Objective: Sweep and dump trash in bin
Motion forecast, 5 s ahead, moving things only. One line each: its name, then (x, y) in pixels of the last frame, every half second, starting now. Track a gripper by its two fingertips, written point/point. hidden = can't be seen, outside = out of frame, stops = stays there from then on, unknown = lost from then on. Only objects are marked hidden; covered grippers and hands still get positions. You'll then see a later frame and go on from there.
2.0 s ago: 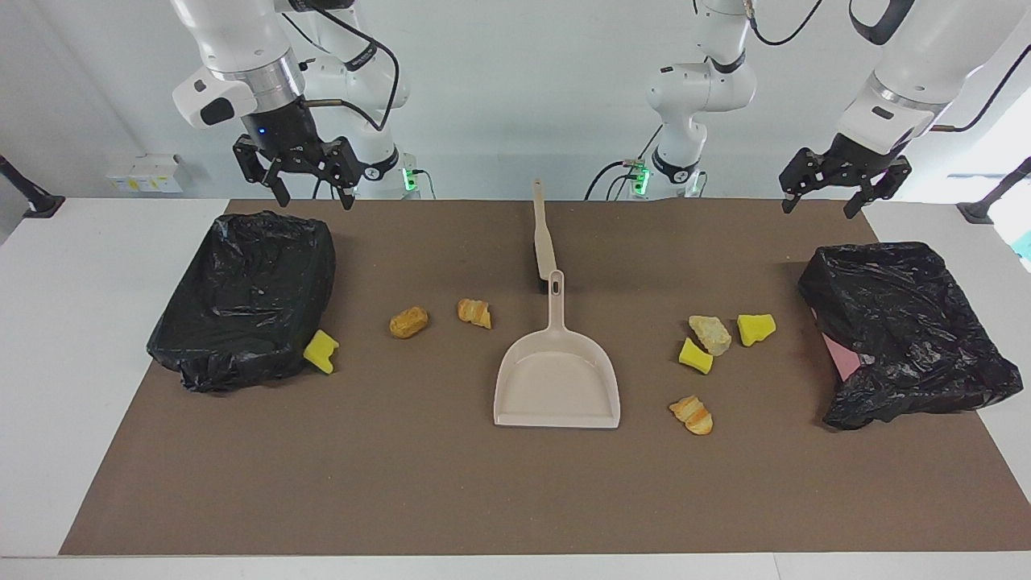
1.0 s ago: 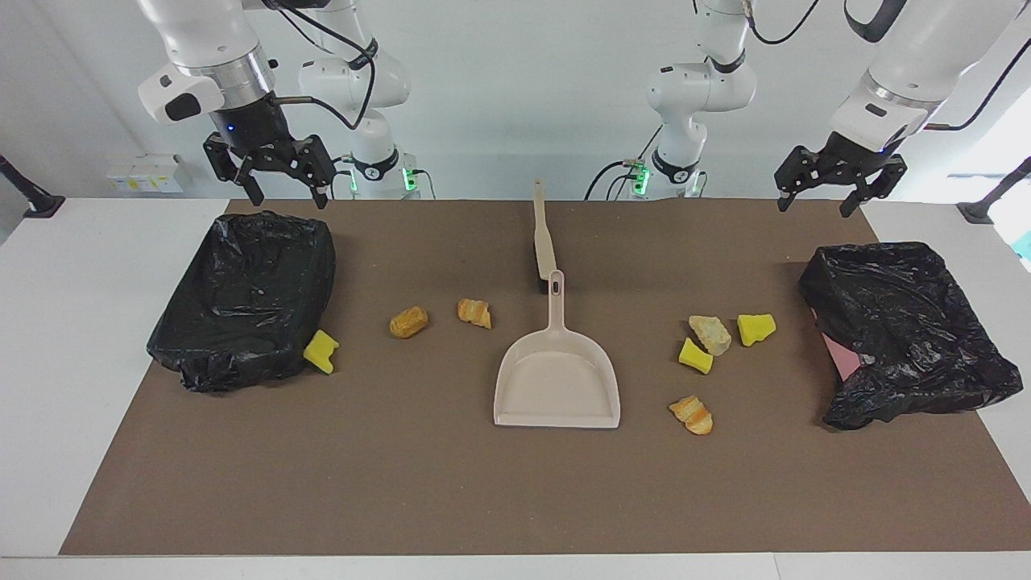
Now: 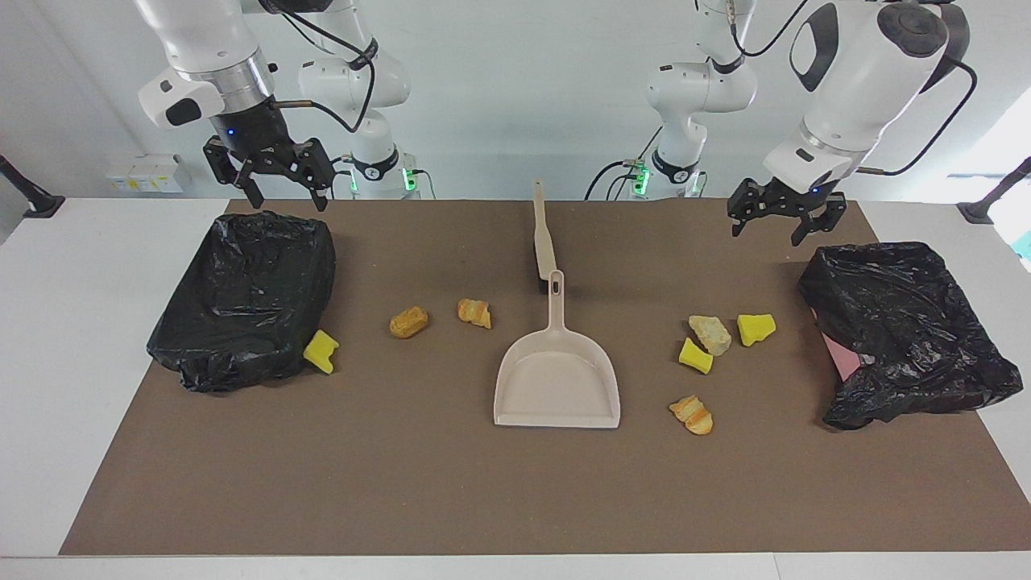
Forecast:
beige hand brush: (544, 242) (544, 242) (544, 242) (544, 242) (544, 242) (544, 242) (559, 248) (601, 264) (675, 275) (720, 278) (766, 277)
robot's left gripper: (733, 234)/(787, 243) (674, 239)/(725, 252) (601, 234)/(648, 244) (543, 223)/(584, 230) (518, 212)/(555, 217) (516, 212)/(552, 215) (528, 217)/(542, 218) (569, 232)/(580, 231) (638, 251)/(649, 246) (700, 255)/(709, 249) (740, 259)/(749, 253)
robot's right gripper: (262, 204)/(321, 207) (262, 204)/(321, 207) (262, 205)/(322, 208) (263, 206)/(322, 208) (264, 205)/(323, 208) (265, 205)/(324, 207) (265, 202)/(324, 205) (272, 197)/(330, 200) (340, 245)/(397, 244) (456, 286)/(506, 286) (520, 302)/(564, 302)

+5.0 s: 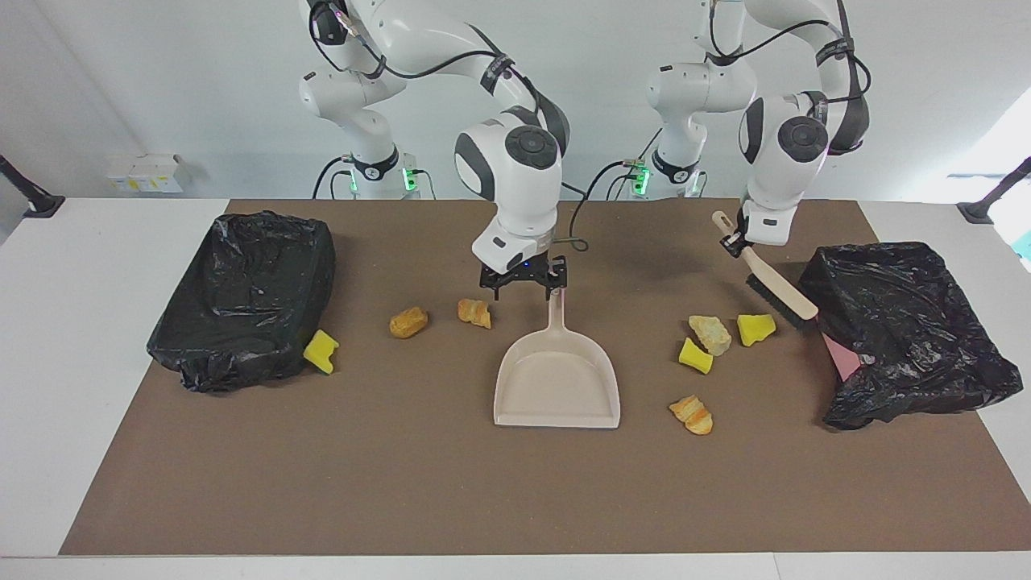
beige dustpan: (556, 372) (556, 372) (553, 380) (558, 384) (543, 386) (531, 387) (521, 362) (520, 352) stops
beige hand brush: (772, 277) (736, 296) (693, 315) (672, 331) (700, 346) (720, 353) (746, 397) (713, 381) (673, 338) (653, 321) (582, 321)
yellow sponge piece: (694, 356) (688, 358) (648, 351) (620, 351) (611, 353) (611, 353) (611, 353) (608, 346) (601, 332) (601, 327) (544, 321)
yellow sponge piece: (756, 329) (732, 341) (679, 343) (649, 358) (643, 365) (643, 366) (643, 366) (632, 361) (608, 350) (596, 348) (528, 346)
pale bread piece: (709, 333) (699, 337) (661, 333) (638, 338) (636, 340) (636, 340) (636, 340) (633, 338) (626, 333) (622, 332) (554, 333)
orange striped bread piece: (693, 414) (693, 414) (693, 414) (693, 414) (701, 422) (702, 424) (702, 424) (684, 407) (646, 373) (630, 361) (563, 362)
robot's left gripper: (739, 260)/(748, 254) (709, 274)/(719, 269) (667, 287)/(678, 284) (645, 299)/(657, 297) (683, 308)/(696, 307) (737, 334)/(752, 335) (741, 367)/(755, 370) (711, 335)/(724, 338) (662, 293)/(674, 294) (618, 285)/(629, 284) (554, 286)/(565, 286)
robot's right gripper: (523, 303)/(568, 303) (532, 313)/(564, 313) (540, 319)/(554, 319) (519, 330)/(533, 325) (485, 348)/(495, 338) (456, 358)/(460, 346) stops

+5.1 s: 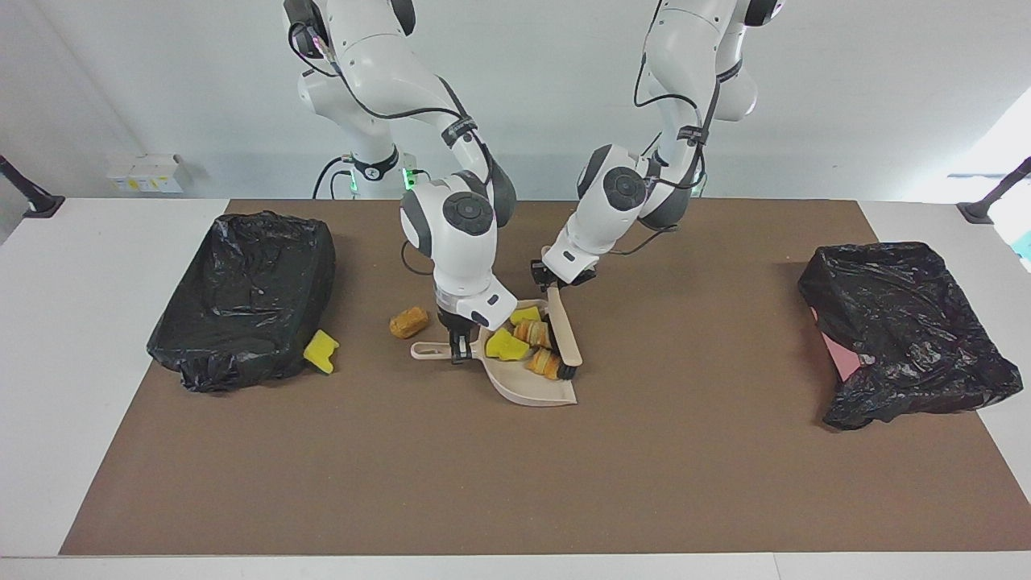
beige dustpan: (517, 351) (515, 353) (515, 353) (515, 353) (508, 355) (454, 363) (369, 324) (284, 285) (225, 262) (217, 266) (208, 266)
beige hand brush: (561, 321) (591, 324) (607, 294) (583, 257) (577, 245) (570, 237) stops
yellow sponge piece: (527, 319) (528, 322) (528, 322) (528, 322) (523, 324) (481, 330) (404, 293) (327, 256) (268, 235) (265, 242) (277, 254)
yellow sponge piece: (507, 345) (503, 345) (503, 345) (503, 345) (496, 346) (445, 354) (364, 315) (284, 276) (227, 253) (224, 256) (262, 269)
pale bread piece: (533, 333) (530, 337) (532, 337) (532, 337) (526, 338) (480, 346) (400, 308) (319, 270) (261, 247) (262, 256) (298, 268)
orange striped bread piece: (543, 362) (512, 375) (512, 375) (512, 375) (505, 377) (452, 386) (368, 347) (284, 309) (227, 282) (223, 285) (271, 301)
robot's left gripper: (542, 290)/(553, 290) (580, 295)/(591, 294) (593, 262)/(604, 261) (564, 220)/(574, 219) (561, 214)/(571, 213) (559, 224)/(594, 218) (616, 268)/(654, 258) (708, 299)/(752, 296) (773, 288)/(823, 289) (800, 256)/(853, 254) (799, 236)/(852, 232)
robot's right gripper: (457, 362)/(455, 349) (454, 363)/(452, 350) (454, 363)/(452, 350) (454, 363)/(452, 350) (451, 365)/(450, 352) (383, 364)/(385, 350) (286, 313)/(292, 300) (176, 272)/(182, 260) (149, 257)/(153, 245) (144, 246)/(149, 234) (142, 233)/(145, 221)

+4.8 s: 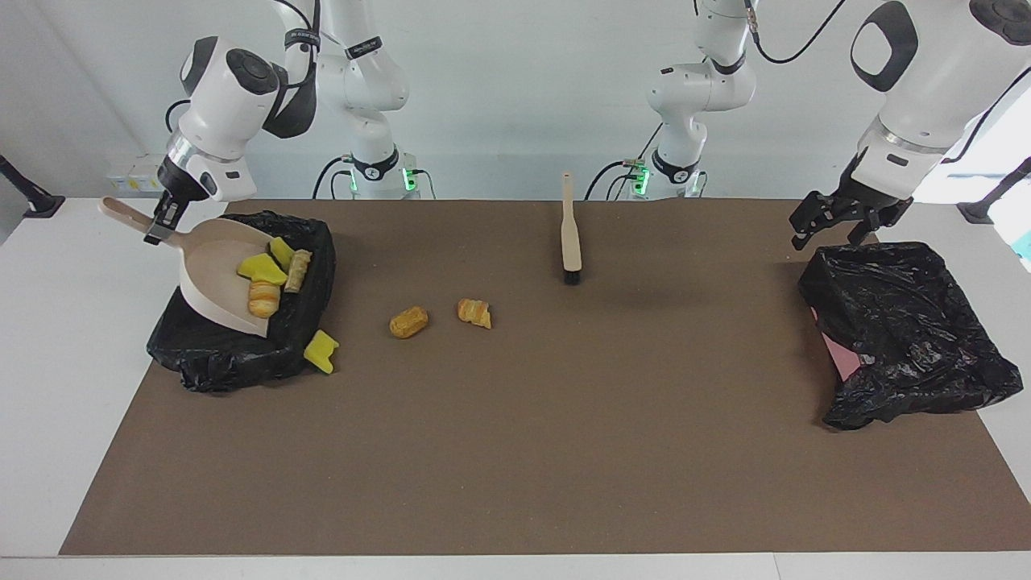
beige dustpan: (217, 271) (192, 257) (183, 250) (261, 276) (365, 319) (471, 364) (560, 394) (590, 396) stops
orange striped bread piece: (263, 298) (285, 306) (285, 306) hidden hidden (285, 306) stops
robot's left gripper: (799, 237)/(852, 233) (795, 233)/(848, 230) (799, 232)/(852, 229) (801, 232)/(854, 229) (801, 232)/(854, 229) (801, 232)/(854, 229) (801, 232)/(854, 229) (801, 232)/(854, 229) (801, 232)/(853, 229) (792, 233)/(845, 230) (739, 274)/(791, 276)
robot's right gripper: (147, 235)/(151, 224) (118, 218)/(121, 207) (119, 214)/(120, 202) (186, 244)/(189, 233) (317, 285)/(324, 274) (437, 319)/(448, 311) (538, 334)/(552, 330) (572, 335)/(587, 334) (576, 335)/(590, 335) (569, 335)/(598, 335) (565, 275)/(612, 273)

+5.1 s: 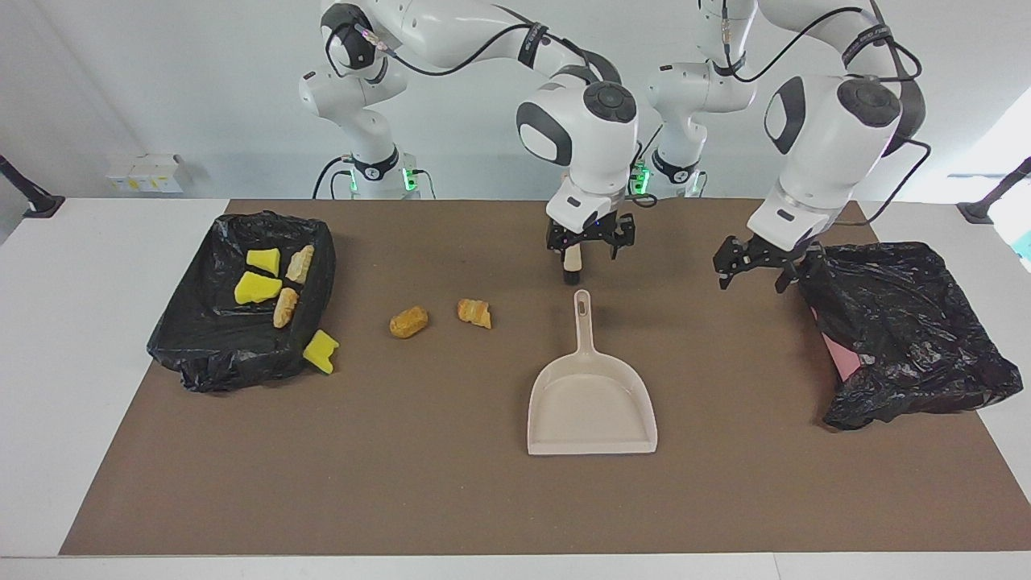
beige dustpan: (591, 396) (591, 396) (591, 396) (591, 396) (604, 403) (627, 409) (651, 396) (672, 373) (633, 325) (606, 308) (590, 304)
beige hand brush: (570, 235) (570, 235) (570, 235) (570, 235) (570, 235) (567, 232) (519, 240) (449, 256) (378, 304) (354, 330) (336, 346)
robot's left gripper: (725, 286)/(776, 290) (646, 328)/(694, 331) (574, 331)/(619, 331) (563, 339)/(601, 338) (583, 346)/(597, 346) (619, 350)/(635, 352) (677, 339)/(694, 345) (724, 333)/(736, 346) (687, 298)/(694, 310) (645, 282)/(650, 293) (632, 278)/(637, 289)
robot's right gripper: (563, 256)/(609, 254) (552, 189)/(591, 186) (547, 193)/(582, 192) (548, 199)/(580, 198) (553, 198)/(574, 198) (557, 198)/(567, 198) (528, 186)/(539, 187) (449, 212)/(461, 215) (363, 257)/(376, 259) (330, 294)/(342, 295) (325, 302)/(337, 304)

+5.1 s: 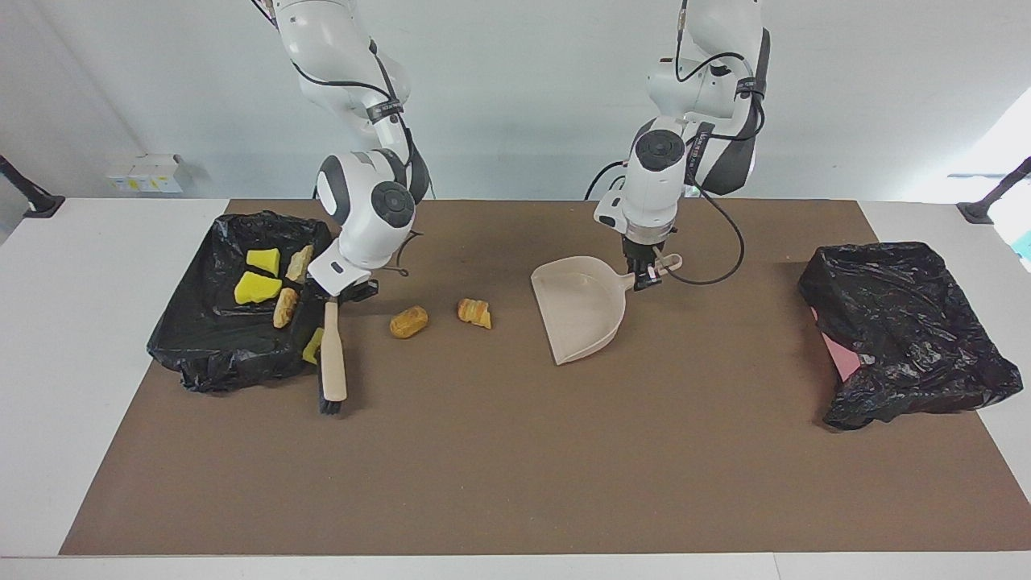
beige hand brush: (332, 350) (399, 320) (397, 320) (369, 331) (354, 328) (404, 310) (473, 297) (530, 286) (528, 282) (507, 277) (501, 259)
yellow and green sponge piece: (317, 348) (359, 333) (365, 332) (367, 332) (369, 331) (418, 314) (488, 302) (546, 295) (545, 292) (544, 289) (549, 296)
golden bread nugget: (409, 322) (425, 317) (434, 314) (433, 314) (433, 314) (443, 317) (502, 315) (561, 313) (560, 312) (554, 314) (561, 322)
golden croissant piece: (474, 313) (474, 313) (474, 313) (474, 313) (474, 313) (477, 313) (527, 301) (577, 288) (576, 288) (577, 291) (582, 300)
robot's right gripper: (336, 297)/(349, 299) (401, 272)/(412, 274) (395, 265)/(408, 267) (365, 280)/(377, 283) (341, 279)/(354, 281) (383, 261)/(395, 261) (467, 251)/(478, 249) (514, 242)/(526, 239) (512, 233)/(525, 231) (493, 231)/(505, 229) (486, 203)/(498, 202)

